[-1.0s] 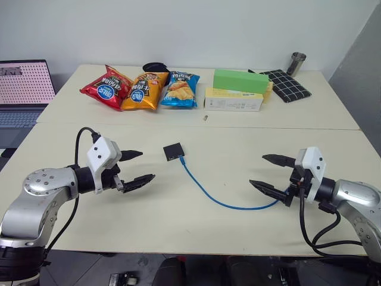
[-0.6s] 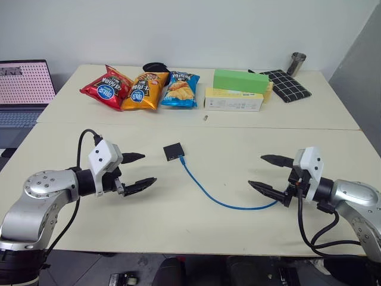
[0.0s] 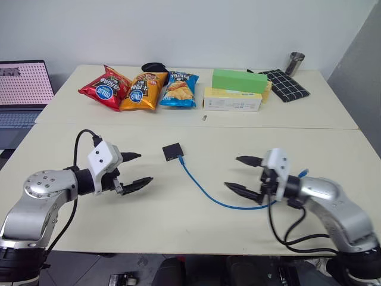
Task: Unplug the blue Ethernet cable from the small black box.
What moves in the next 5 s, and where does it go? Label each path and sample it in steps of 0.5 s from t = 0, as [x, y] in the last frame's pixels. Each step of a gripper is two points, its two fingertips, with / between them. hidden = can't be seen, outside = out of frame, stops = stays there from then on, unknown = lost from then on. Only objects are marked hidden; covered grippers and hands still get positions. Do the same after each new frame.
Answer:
small black box: [173, 152] [173, 152] [171, 152] [174, 154] [167, 165] [170, 161] [174, 168] [184, 173] stops
blue Ethernet cable: [240, 208] [240, 208] [241, 208] [248, 206] [254, 189] [257, 186] [262, 191] [269, 196] [271, 195] stops
left gripper: [142, 155]/[154, 178] [140, 159]/[150, 182] [140, 157]/[151, 181] [146, 154]/[157, 173] [168, 154]/[173, 167] [171, 155]/[174, 162] [175, 166]/[178, 170] [185, 169]/[187, 177] stops
right gripper: [236, 159]/[224, 183] [187, 160]/[174, 178] [189, 156]/[182, 162] [192, 154]/[190, 157] [187, 153]/[187, 158] [189, 148]/[190, 153] [195, 152]/[197, 172] [199, 158]/[196, 176] [201, 161]/[196, 176] [200, 162]/[196, 176] [200, 164]/[197, 173]

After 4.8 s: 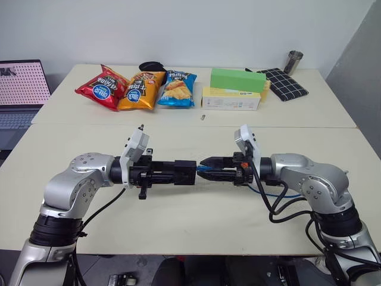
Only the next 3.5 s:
small black box: [185, 173] [185, 173] [179, 178] [176, 170] [160, 151] [147, 140] [142, 142] [143, 142]
blue Ethernet cable: [273, 195] [273, 197] [280, 207] [310, 202] [311, 201] stops
left gripper: [186, 169]/[188, 177] [187, 170]/[189, 178] [179, 175]/[179, 182] [177, 167]/[178, 174] [160, 148]/[165, 153] [146, 137]/[153, 142] [136, 144]/[149, 151] [135, 150]/[152, 163]
right gripper: [199, 163]/[196, 173] [200, 167]/[198, 172] [215, 171]/[214, 175] [268, 141]/[266, 144] [245, 141]/[238, 156] [227, 140]/[217, 164] [224, 142]/[215, 166] [236, 144]/[226, 167]

